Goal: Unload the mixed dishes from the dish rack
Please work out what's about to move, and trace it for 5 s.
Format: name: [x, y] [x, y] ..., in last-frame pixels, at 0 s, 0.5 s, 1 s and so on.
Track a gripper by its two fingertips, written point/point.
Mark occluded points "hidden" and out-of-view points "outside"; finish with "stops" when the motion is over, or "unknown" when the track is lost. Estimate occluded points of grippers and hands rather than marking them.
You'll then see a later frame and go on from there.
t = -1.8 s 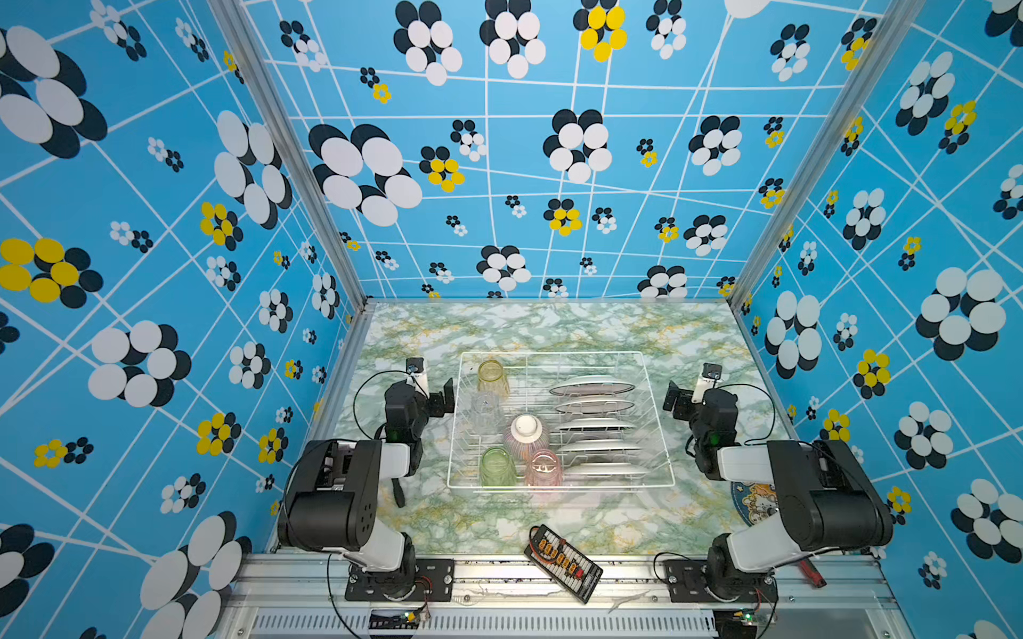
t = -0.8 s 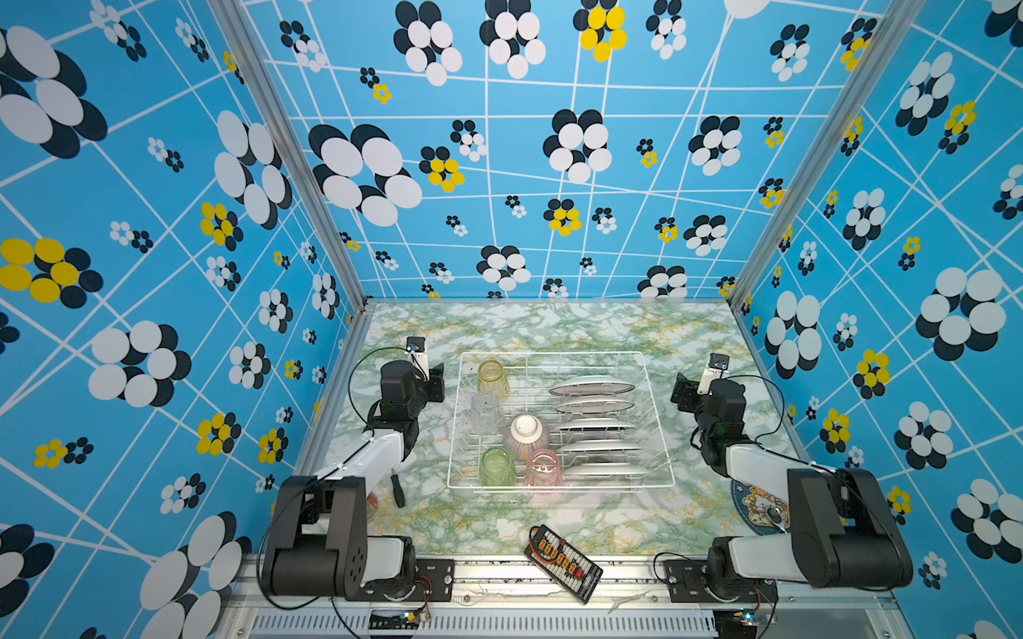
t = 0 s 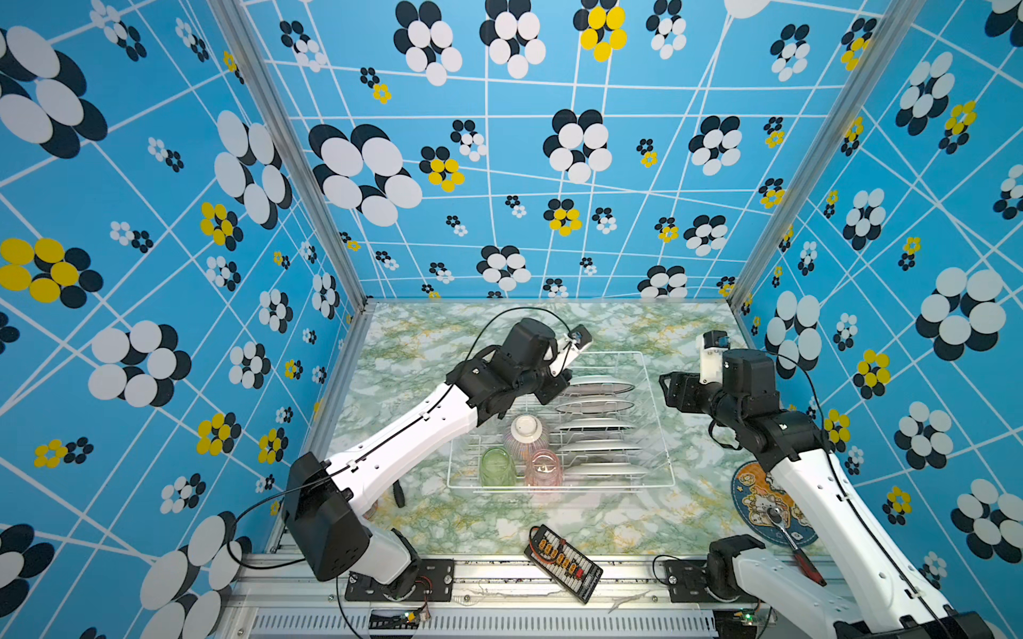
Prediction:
white plate with red characters: [591, 390] [591, 390] [591, 390] [591, 386] [594, 376] [596, 380] [599, 349] [588, 324] [595, 336] [612, 336] [713, 337]
robot's left gripper: [559, 358]/[569, 372] [583, 372]/[589, 389] [597, 370]/[600, 384] [594, 370]/[595, 378] [595, 360]/[595, 362] [598, 364]/[598, 366] [596, 334]/[596, 336] [548, 301]/[550, 302] [560, 327]/[561, 327] [560, 324]/[566, 325] [543, 352]/[553, 358]
robot's right gripper: [663, 377]/[694, 378] [656, 383]/[687, 384] [657, 380]/[688, 381] [660, 379]/[692, 380] [663, 380]/[695, 381] [664, 383]/[697, 385] [664, 379]/[695, 382] [634, 373]/[654, 372] [624, 352]/[631, 352] [633, 349]/[633, 349] [736, 356]/[736, 357]

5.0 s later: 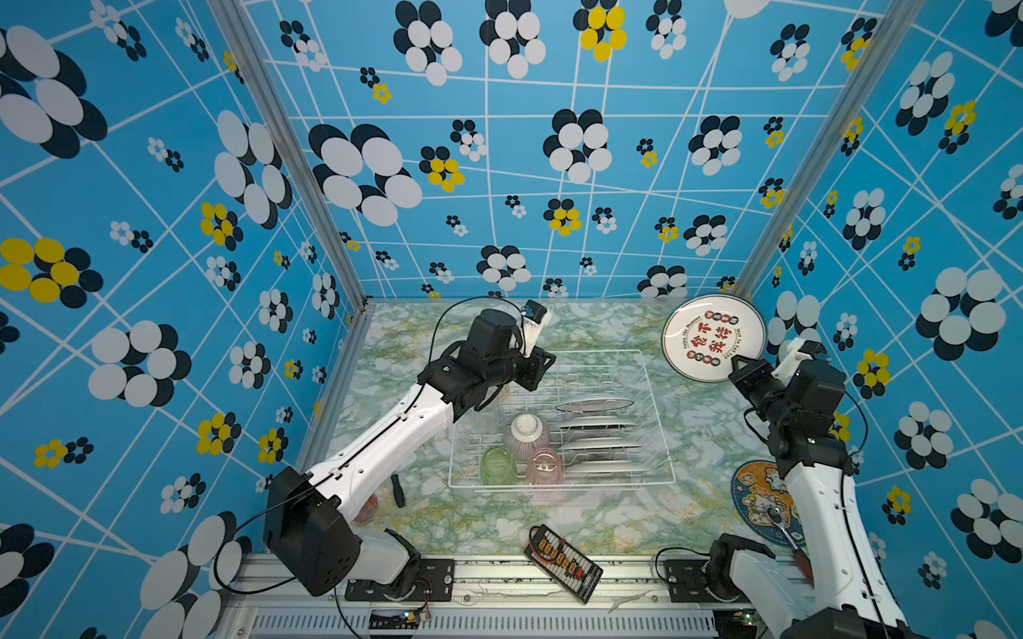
white plate with red characters: [713, 337] [698, 362] [686, 381] stops
white plate with thin dark rim and black motif: [595, 407] [595, 407] [595, 407] [595, 407] [595, 407] [595, 407] [595, 407] [596, 401] [600, 403] [597, 384] [607, 363]
robot's left gripper: [543, 353]/[553, 358] [560, 368]/[571, 378] [566, 370]/[578, 383] [562, 371]/[574, 385] [563, 373]/[574, 388] [591, 385]/[598, 402] [598, 387]/[603, 403] [596, 386]/[598, 392] [599, 384]/[599, 387] [596, 369]/[596, 371] [567, 331]/[569, 332]
robot's right gripper: [736, 356]/[736, 357] [723, 392]/[723, 393] [706, 397]/[707, 398] [703, 399]/[707, 407] [703, 403]/[717, 420] [718, 383]/[740, 401] [713, 386]/[737, 403] [715, 385]/[739, 401] [716, 384]/[740, 400] [710, 380]/[733, 394] [670, 372]/[682, 374]

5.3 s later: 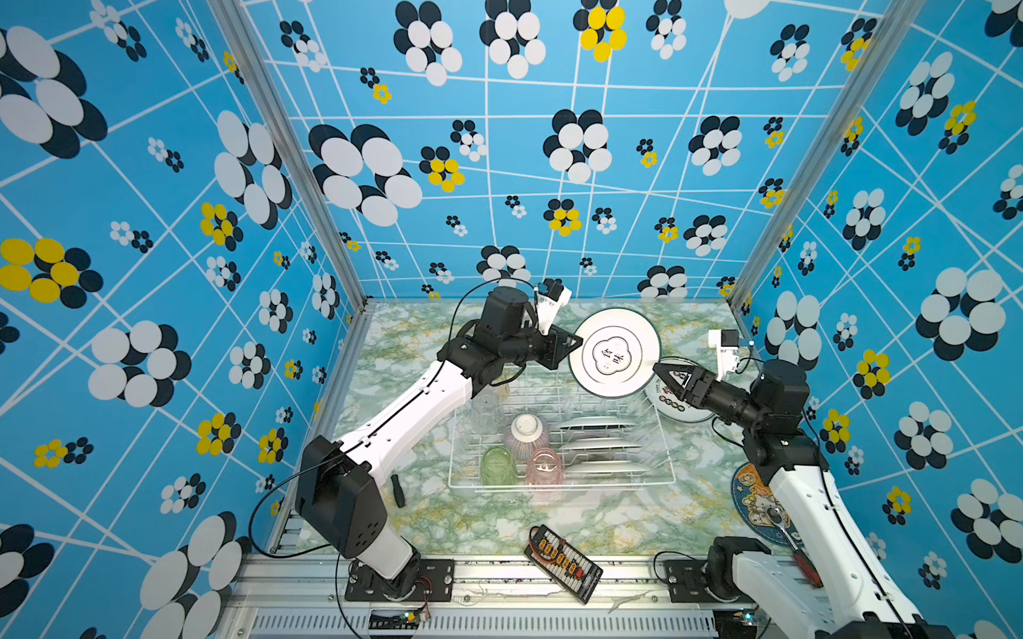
white plate with thin dark rim and black motif: [614, 351] [638, 350] [661, 345] [707, 368] [707, 395] [701, 394] [694, 389] [689, 388] stops
robot's left gripper: [580, 340]/[581, 341] [598, 344]/[599, 344] [583, 345]/[591, 347] [560, 369]/[570, 377] [557, 376]/[567, 386] [558, 379]/[569, 389] [560, 379]/[570, 389] [559, 379]/[570, 390] [559, 379]/[569, 390] [560, 385]/[570, 396] [588, 412]/[595, 428]
robot's right gripper: [654, 367]/[663, 368] [657, 362]/[659, 362] [669, 358]/[670, 358] [738, 385]/[739, 386] [728, 406]/[729, 407] [722, 407]/[722, 408] [714, 392]/[718, 399] [707, 392]/[715, 403] [701, 394]/[714, 408] [702, 397]/[720, 412] [714, 376]/[737, 391]

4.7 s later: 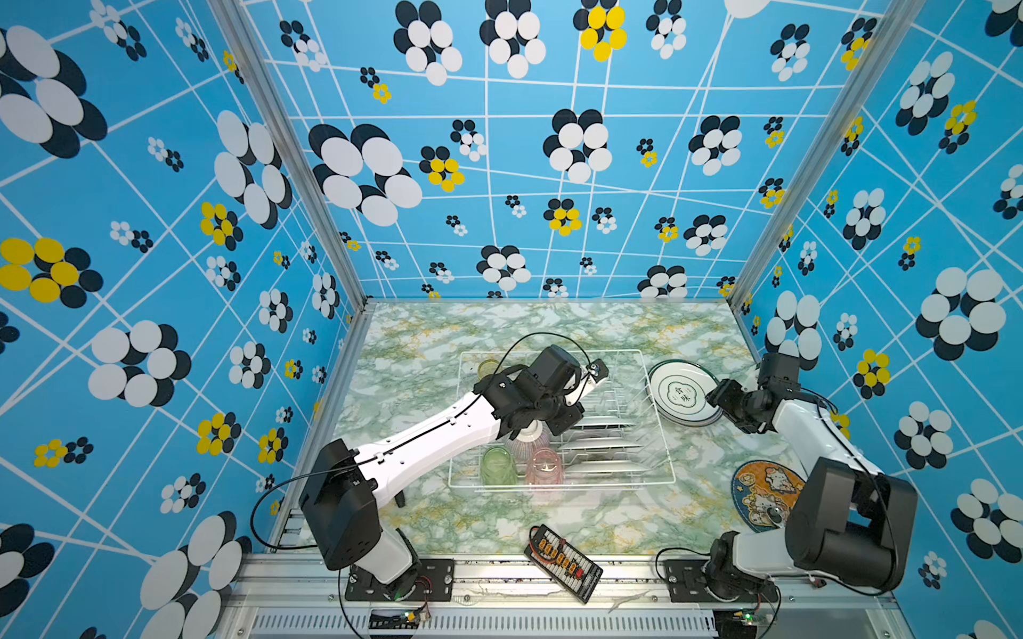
white plate with wide green rim and red ring: [598, 427] [598, 427] [598, 427] hidden hidden hidden [596, 383] [595, 362] [599, 344] [611, 351] [632, 360]
robot's left gripper: [572, 397]/[580, 411] [596, 412]/[602, 429] [598, 412]/[602, 428] [602, 409]/[604, 418] [605, 403]/[606, 405] [611, 400]/[611, 401] [612, 382]/[612, 384] [570, 325]/[571, 326] [571, 330]/[572, 330] [582, 335]/[583, 335] [564, 344]/[574, 347]
robot's right gripper: [710, 395]/[731, 410] [706, 378]/[730, 392] [707, 378]/[731, 391] [708, 377]/[732, 390] [707, 379]/[730, 392] [706, 378]/[729, 391] [700, 377]/[721, 388] [657, 376]/[672, 379] [648, 361]/[655, 363] [643, 358]/[643, 358] [657, 358]/[658, 359]

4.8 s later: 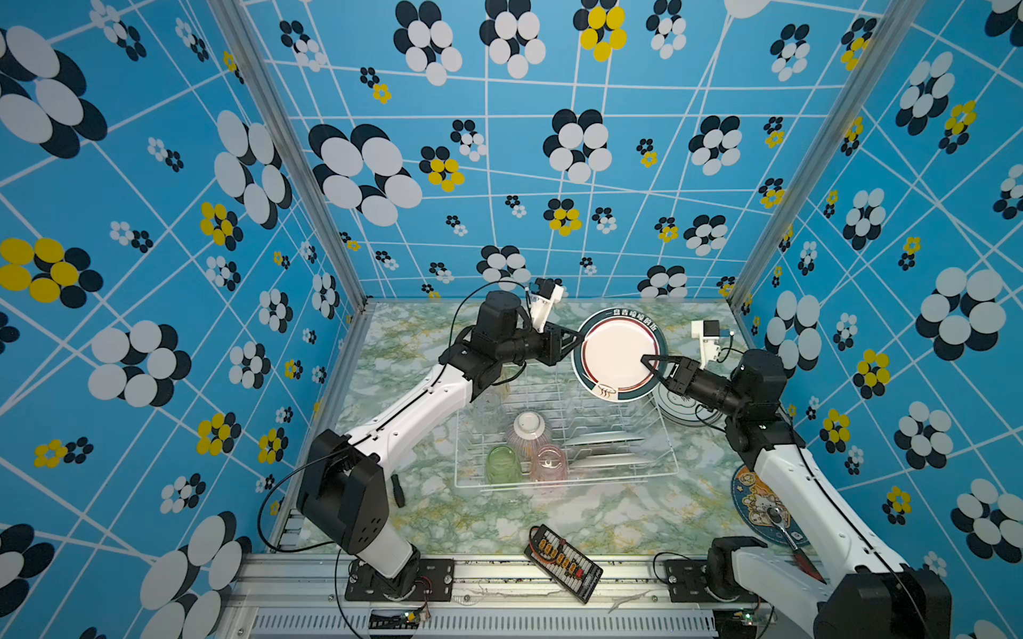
white plate with wide green rim and red ring: [619, 355] [651, 369] [684, 383] [700, 394] [696, 396] stops
robot's left gripper: [578, 335]/[584, 337] [553, 368]/[564, 376] [560, 388]/[570, 399] [560, 390]/[570, 402] [560, 390]/[570, 402] [560, 390]/[570, 402] [558, 392]/[567, 404] [571, 404]/[579, 420] [601, 423]/[605, 441] [606, 426]/[608, 441] [608, 422]/[609, 425]
robot's right gripper: [643, 358]/[644, 358] [718, 364]/[719, 365] [731, 393]/[732, 394] [719, 399]/[720, 400] [716, 396]/[722, 406] [718, 402]/[727, 414] [710, 396]/[724, 409] [722, 386]/[740, 400] [691, 377]/[712, 388] stops

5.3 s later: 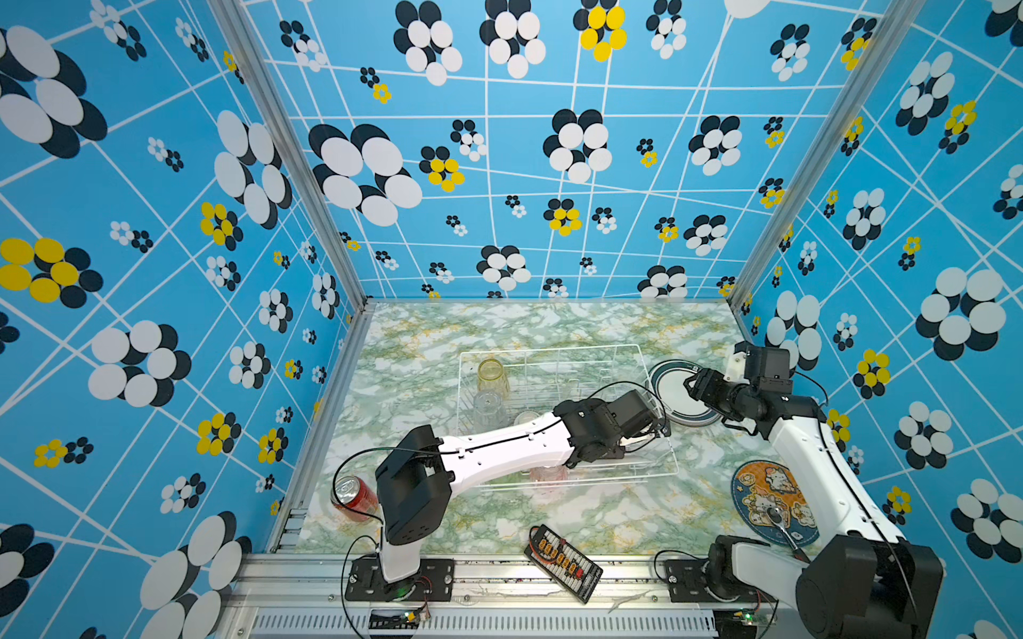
white plate with orange sunburst: [604, 438] [604, 433] [580, 344] [600, 345] [614, 345] [617, 345] [685, 344] [712, 379] [703, 398] [699, 398] [692, 395]
robot's left gripper: [610, 422]/[610, 424] [615, 409]/[615, 412] [557, 337]/[559, 338] [571, 343]/[573, 343] [586, 343]/[587, 343] [587, 345]/[592, 344] [559, 360]/[572, 368] [590, 410]/[598, 427] stops
robot's right gripper: [688, 381]/[708, 392] [686, 377]/[706, 388] [665, 370]/[679, 376] [645, 362]/[652, 364] [643, 356]/[646, 358] [646, 357]/[647, 357] [719, 361]/[720, 361] [738, 397]/[738, 398] [727, 412]/[727, 413] [721, 412]/[725, 418] [713, 398]/[730, 416]

